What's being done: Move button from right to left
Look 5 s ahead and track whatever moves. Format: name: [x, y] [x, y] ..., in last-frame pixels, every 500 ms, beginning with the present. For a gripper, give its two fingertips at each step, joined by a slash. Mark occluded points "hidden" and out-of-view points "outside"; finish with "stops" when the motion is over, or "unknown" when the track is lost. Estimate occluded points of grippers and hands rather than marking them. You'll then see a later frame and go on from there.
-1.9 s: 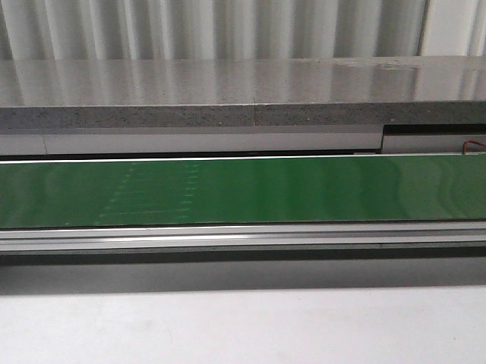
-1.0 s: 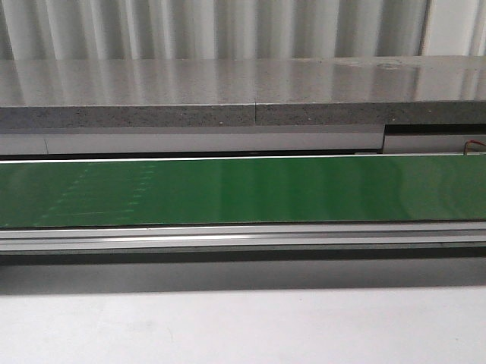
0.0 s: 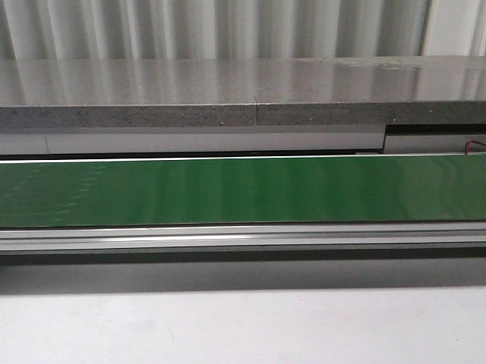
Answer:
push button with yellow cap and blue base: hidden hidden hidden hidden hidden hidden hidden hidden hidden [481, 163] [460, 168]

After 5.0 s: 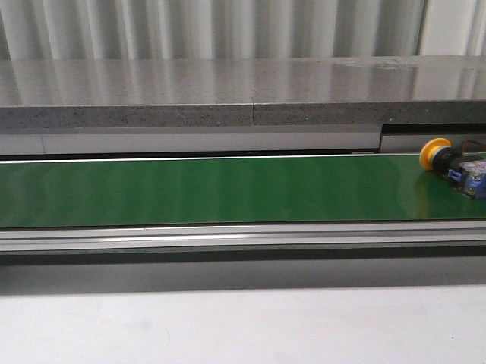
push button with yellow cap and blue base: [459, 168] [431, 169] [403, 170] [377, 171] [348, 171] [320, 171] [291, 172] [263, 172] [234, 173] [206, 173] [178, 174]

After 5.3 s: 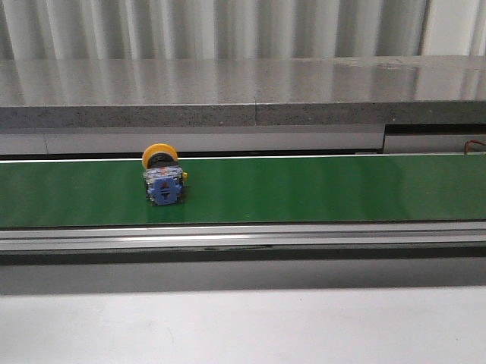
push button with yellow cap and blue base: [163, 174] [132, 175] [102, 176] [65, 150] [40, 124] hidden hidden hidden hidden hidden hidden
robot's left gripper: outside [38, 119]/[104, 113] [76, 181]/[138, 182] [86, 213]/[118, 215] outside outside outside outside outside outside outside

